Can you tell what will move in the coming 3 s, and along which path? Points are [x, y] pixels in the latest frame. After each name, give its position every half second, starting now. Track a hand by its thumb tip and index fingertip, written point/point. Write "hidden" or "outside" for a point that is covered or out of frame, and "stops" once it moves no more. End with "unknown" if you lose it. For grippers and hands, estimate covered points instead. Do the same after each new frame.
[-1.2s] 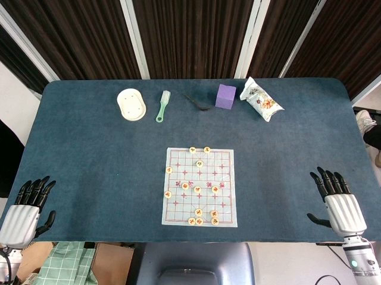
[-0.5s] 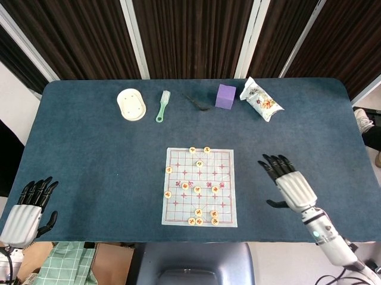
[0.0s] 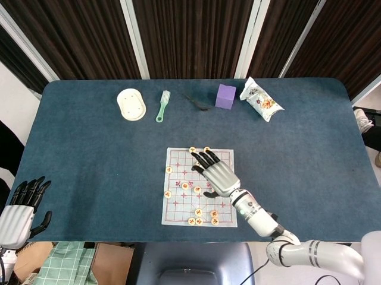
round wooden Chinese chess piece with red character: [185, 186] [185, 186] [185, 186] [185, 186] [185, 187] [198, 198] [201, 203]
left robot hand: [49, 212]/[50, 182] [50, 213]/[50, 182] [51, 214]/[52, 183] [50, 215]/[51, 184] [50, 215]/[52, 185] [55, 216]/[58, 186] [58, 218]/[61, 187]
right robot hand: [204, 194]/[192, 169] [192, 191]/[186, 178] [188, 191]/[183, 180] [187, 190]/[183, 181] [186, 191]/[182, 183] [200, 203]/[195, 194] [203, 207]/[197, 198]

